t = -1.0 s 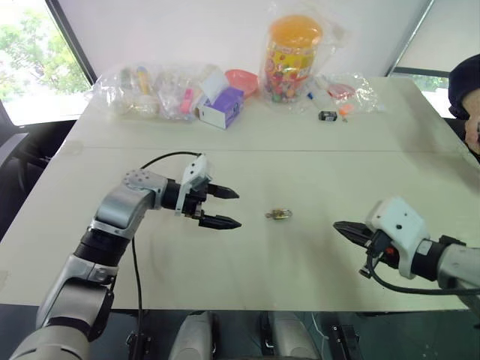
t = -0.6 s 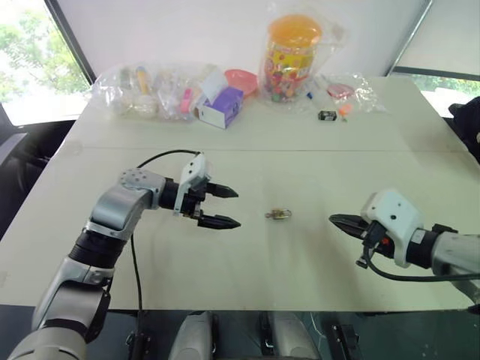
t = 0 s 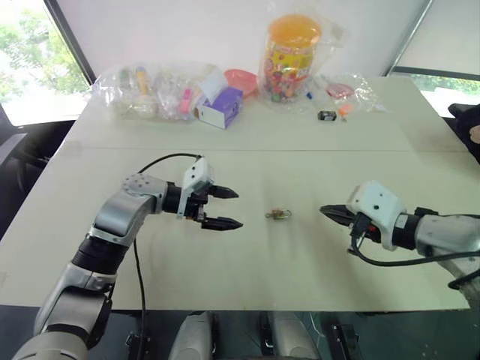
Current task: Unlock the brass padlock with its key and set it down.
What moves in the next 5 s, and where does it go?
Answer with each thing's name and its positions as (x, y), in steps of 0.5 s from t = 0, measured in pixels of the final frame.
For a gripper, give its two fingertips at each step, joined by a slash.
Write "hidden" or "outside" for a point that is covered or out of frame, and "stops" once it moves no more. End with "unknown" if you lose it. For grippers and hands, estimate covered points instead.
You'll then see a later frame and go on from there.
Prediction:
brass padlock: (282, 214) (282, 214) (282, 214) (277, 214) (285, 197) (285, 197) (284, 196) (283, 194) (283, 195) (285, 194) (288, 190)
small metal key: (269, 215) (269, 215) (269, 215) (265, 214) (271, 198) (270, 198) (269, 196) (269, 195) (269, 196) (271, 195) (273, 192)
left gripper: (239, 196)/(243, 225) (240, 200)/(247, 229) (236, 201)/(244, 231) (235, 201)/(242, 231) (249, 189)/(257, 218) (264, 195)/(265, 199) (264, 195)/(265, 200) (270, 194)/(270, 197) (271, 193)/(271, 196) (274, 193)/(275, 196) (276, 188)/(277, 191)
right gripper: (321, 208)/(319, 210) (299, 193)/(292, 225) (280, 196)/(277, 227) (272, 208)/(273, 220) (278, 190)/(280, 203) (279, 190)/(280, 203) (278, 188)/(279, 202) (277, 187)/(278, 201) (277, 187)/(277, 202) (279, 186)/(280, 201) (282, 183)/(283, 197)

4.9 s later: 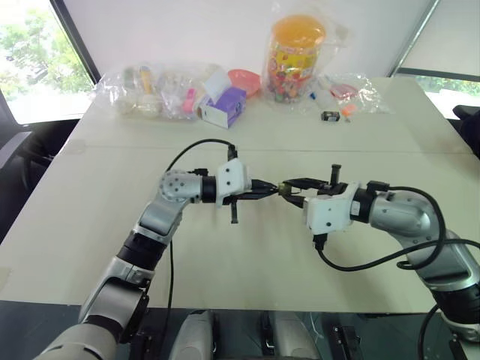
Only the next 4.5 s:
brass padlock: (289, 189) (287, 194) (287, 196) (288, 196) (289, 195) (285, 198) (278, 196) (279, 196) (282, 199) (284, 201)
left gripper: (277, 188)/(277, 191) (273, 186)/(276, 189) (269, 184)/(278, 197) (273, 184)/(288, 196) (279, 189)/(286, 195) (278, 194)/(283, 197) (271, 192)/(276, 195) (272, 192)/(277, 195) (276, 193)/(281, 196) (279, 194)/(284, 197)
right gripper: (283, 182)/(283, 196) (281, 187)/(281, 201) (280, 189)/(281, 203) (280, 188)/(281, 202) (282, 188)/(282, 201) (281, 177)/(280, 213) (291, 177)/(290, 189) (299, 184)/(298, 186) (312, 191)/(311, 193) (325, 198)/(323, 200)

